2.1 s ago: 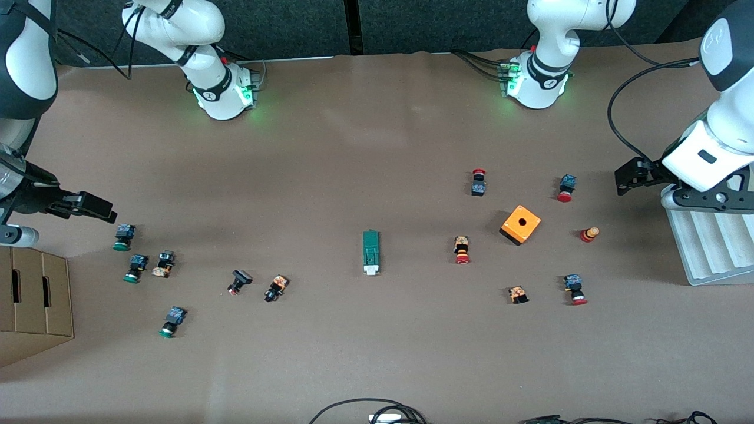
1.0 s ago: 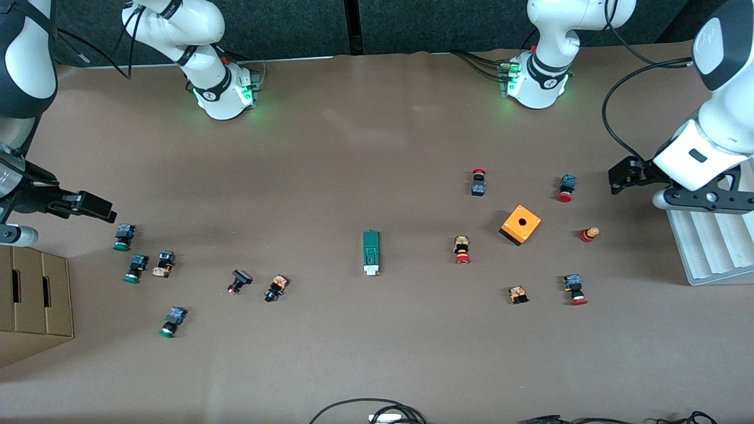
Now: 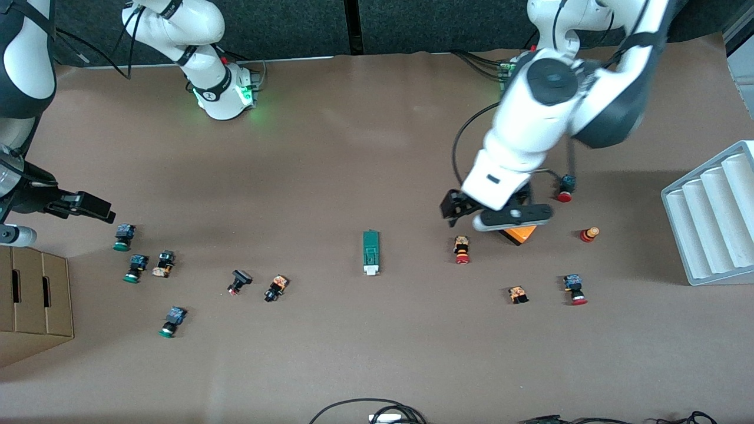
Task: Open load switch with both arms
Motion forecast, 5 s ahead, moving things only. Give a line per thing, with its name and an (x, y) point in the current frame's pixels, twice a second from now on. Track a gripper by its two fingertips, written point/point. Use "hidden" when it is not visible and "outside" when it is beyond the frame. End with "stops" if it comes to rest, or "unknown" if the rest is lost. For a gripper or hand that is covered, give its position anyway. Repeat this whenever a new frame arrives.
robot's left gripper: (452, 224)/(493, 220) (390, 228)/(427, 220) (352, 222)/(385, 218) (354, 228)/(385, 225) (353, 221)/(382, 218) (356, 229)/(386, 228) (358, 237)/(386, 236) stops
robot's right gripper: (70, 215)/(112, 220) (70, 215)/(112, 220) (80, 217)/(122, 221) (128, 227)/(167, 231) (197, 249)/(228, 269) (259, 260)/(280, 287) (311, 258)/(322, 290) (350, 257)/(352, 291) (370, 258)/(368, 288) (375, 261)/(373, 286) (374, 259)/(372, 279)

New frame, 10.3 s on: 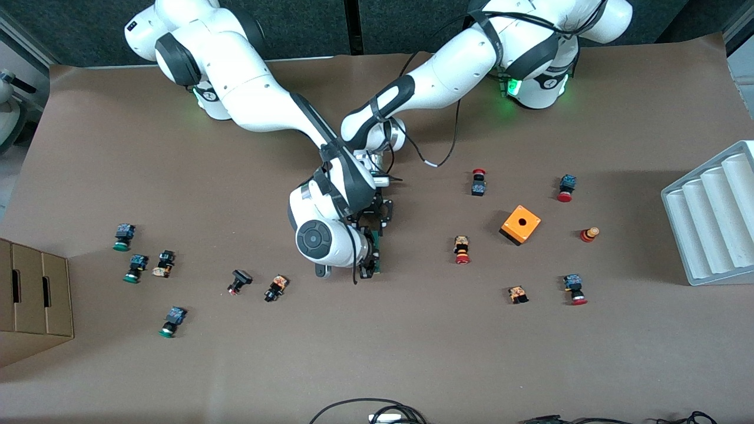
white lever of green load switch: (371, 261) (371, 259) (371, 257) (371, 255) (371, 254) (371, 253) (371, 253) (371, 251) (370, 246) stops
robot's right gripper: (376, 252)/(376, 258) (376, 249)/(376, 255) (378, 244)/(379, 250) (376, 242)/(377, 249) (377, 241)/(378, 253) (375, 244)/(376, 256) (371, 247)/(371, 257) (374, 244)/(375, 253) (375, 239)/(376, 248) stops

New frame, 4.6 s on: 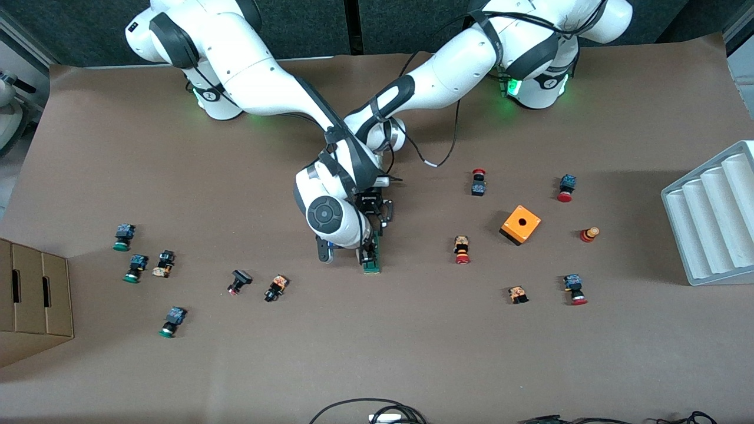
robot's left gripper: (359, 238)/(381, 238) (359, 238)/(381, 238) (359, 238)/(381, 238) (359, 238)/(381, 238) (359, 238)/(381, 238) (359, 238)/(381, 238) (356, 236)/(385, 236) (356, 236)/(385, 235) (355, 234)/(385, 230) (351, 220)/(380, 217) (359, 210)/(389, 215)
robot's right gripper: (372, 237)/(373, 246) (372, 237)/(373, 246) (372, 237)/(373, 243) (372, 237)/(373, 241) (372, 237)/(372, 241) (367, 235)/(368, 249) (329, 232)/(339, 261) (255, 240)/(276, 267) (183, 224)/(214, 242) (136, 210)/(171, 220) (96, 211)/(133, 216)

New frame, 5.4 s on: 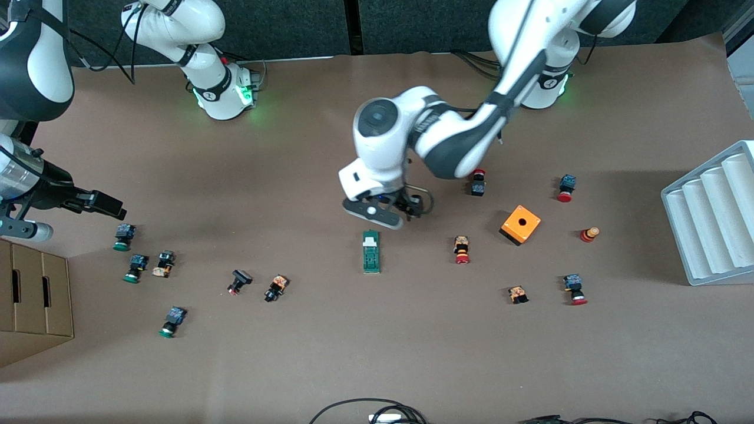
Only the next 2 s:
robot's left gripper: (376, 207)/(409, 218) (445, 189)/(484, 199) (528, 189)/(575, 196) (559, 191)/(607, 195) (595, 200)/(642, 204)
robot's right gripper: (84, 210)/(123, 216) (80, 211)/(119, 217) (80, 215)/(120, 221) (103, 231)/(144, 234) (108, 227)/(150, 228)

